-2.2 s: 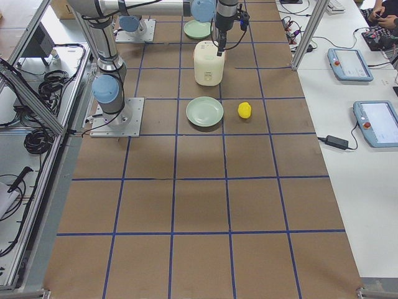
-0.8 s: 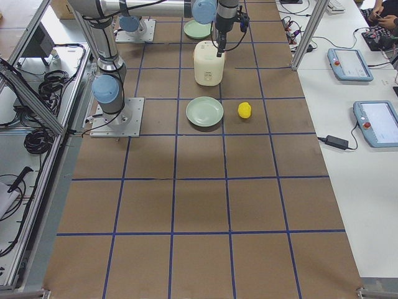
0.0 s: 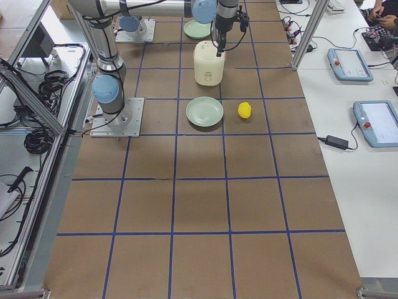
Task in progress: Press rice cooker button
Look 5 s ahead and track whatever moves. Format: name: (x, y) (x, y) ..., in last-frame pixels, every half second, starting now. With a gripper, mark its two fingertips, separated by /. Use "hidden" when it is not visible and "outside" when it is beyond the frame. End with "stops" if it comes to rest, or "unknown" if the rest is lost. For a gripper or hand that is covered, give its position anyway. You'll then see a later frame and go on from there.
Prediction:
robot's right gripper: (218, 43)/(219, 56) (219, 43)/(219, 56) (219, 41)/(219, 54) (219, 38)/(218, 50) (218, 36)/(217, 48) (216, 33)/(215, 45) (211, 37)/(209, 46) (209, 42)/(209, 42) (209, 43)/(209, 43) (206, 46)/(206, 46) (207, 48)/(207, 48)

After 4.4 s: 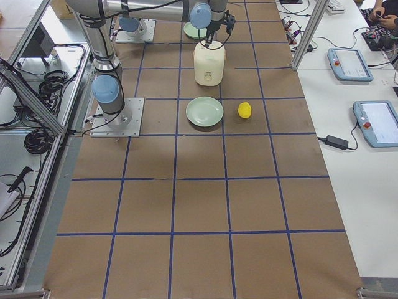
robot's right gripper: (207, 46)/(207, 46) (206, 48)/(206, 48) (208, 49)/(208, 49) (208, 53)/(208, 53) (209, 54)/(209, 54) (208, 56)/(208, 56) (208, 56)/(208, 56) (208, 56)/(208, 57) (208, 57)/(208, 57) (208, 57)/(208, 57) (212, 51)/(211, 54)

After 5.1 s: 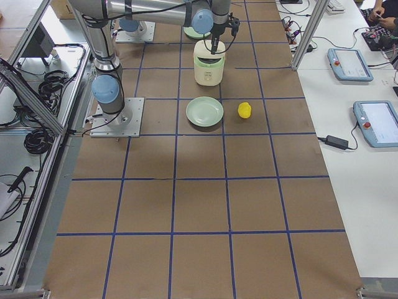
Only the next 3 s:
cream rice cooker lid: (210, 49) (209, 43) (209, 38) (209, 32) stops
robot's right gripper: (213, 49)/(213, 53) (220, 39)/(219, 50) (222, 41)/(223, 54) (223, 43)/(224, 56) (223, 45)/(224, 58) (221, 46)/(221, 58) (219, 46)/(219, 58)

